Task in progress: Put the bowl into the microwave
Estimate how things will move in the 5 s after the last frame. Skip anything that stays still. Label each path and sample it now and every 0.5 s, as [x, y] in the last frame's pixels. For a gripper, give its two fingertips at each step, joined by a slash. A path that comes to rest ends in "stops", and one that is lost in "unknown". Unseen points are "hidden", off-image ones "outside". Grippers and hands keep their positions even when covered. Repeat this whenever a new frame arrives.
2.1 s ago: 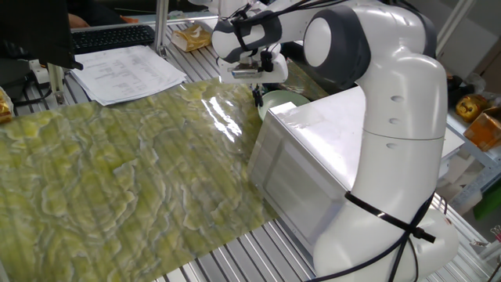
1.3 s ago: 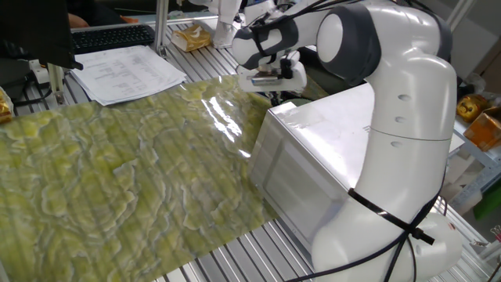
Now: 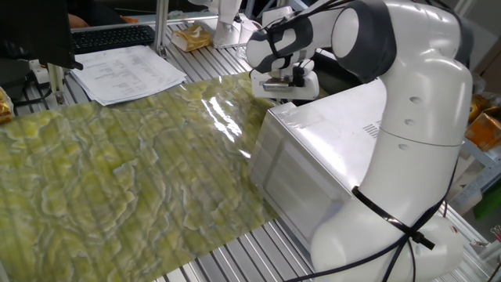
gripper: [288, 122]/[288, 122] [290, 125]/[290, 125] [306, 129]/[306, 129] [306, 132]/[306, 132] [307, 136]/[307, 136] [306, 134]/[306, 134] [306, 134]/[306, 134] [306, 134]/[306, 134] [306, 134]/[306, 134] [306, 134]/[306, 134] [314, 126]/[290, 127]

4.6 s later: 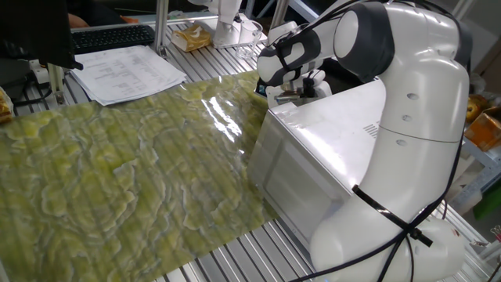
gripper: [311, 133]/[303, 134] [313, 124]/[289, 125] [305, 115]/[281, 116] [304, 111]/[279, 115] [301, 109]/[276, 114] [296, 115]/[272, 119] [295, 119]/[271, 124] [296, 121]/[272, 125] [294, 122]/[270, 126] [294, 122]/[269, 126] [297, 125]/[273, 129]

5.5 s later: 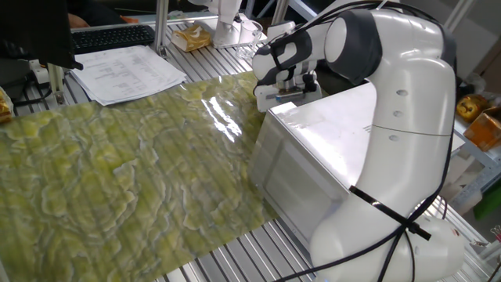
gripper: [304, 126]/[280, 131] [310, 129]/[285, 132] [316, 134]/[291, 136] [319, 135]/[294, 138] [318, 130]/[293, 132] [318, 127]/[293, 129] [315, 130]/[290, 131] [315, 130]/[290, 132] [315, 130]/[290, 134] [313, 130]/[289, 136] [311, 129]/[288, 137]

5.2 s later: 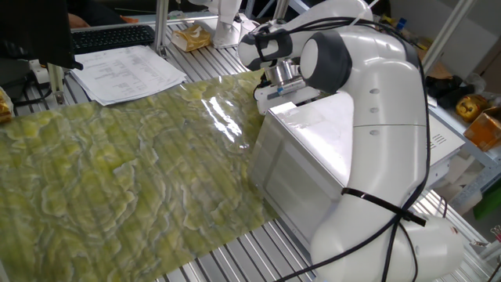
gripper: [311, 128]/[289, 136] [313, 127]/[291, 137] [315, 131]/[294, 141] [317, 134]/[296, 144] [320, 134]/[299, 144] [323, 136]/[302, 146] [326, 136]/[304, 146] [326, 137]/[305, 147] [326, 135]/[304, 145] [328, 138]/[306, 148] [330, 139]/[309, 150]

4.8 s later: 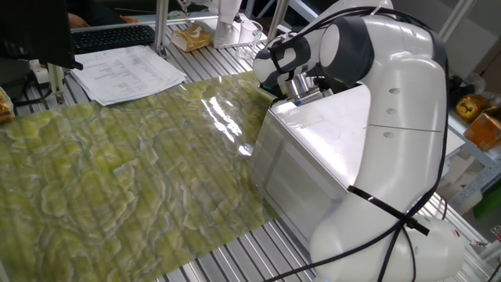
gripper: [330, 139]/[309, 150] [332, 142]/[310, 153] [331, 140]/[309, 151] [325, 130]/[302, 139] [322, 112]/[299, 121] [322, 103]/[299, 112] [321, 99]/[298, 108] [321, 94]/[297, 102] [324, 91]/[300, 99] [332, 87]/[308, 95] [345, 83]/[319, 90]

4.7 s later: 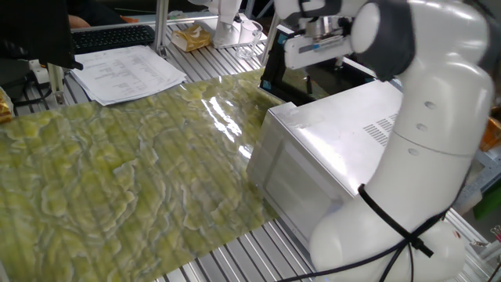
gripper: [338, 85]/[313, 93] [345, 83]/[319, 90] [345, 83]/[319, 90] [345, 83]/[319, 90] [337, 85]/[328, 88] [332, 84]/[332, 84] [336, 79]/[336, 79] [344, 67]/[344, 67] [344, 66]/[344, 66] [343, 66]/[343, 66] [338, 52]/[338, 52]

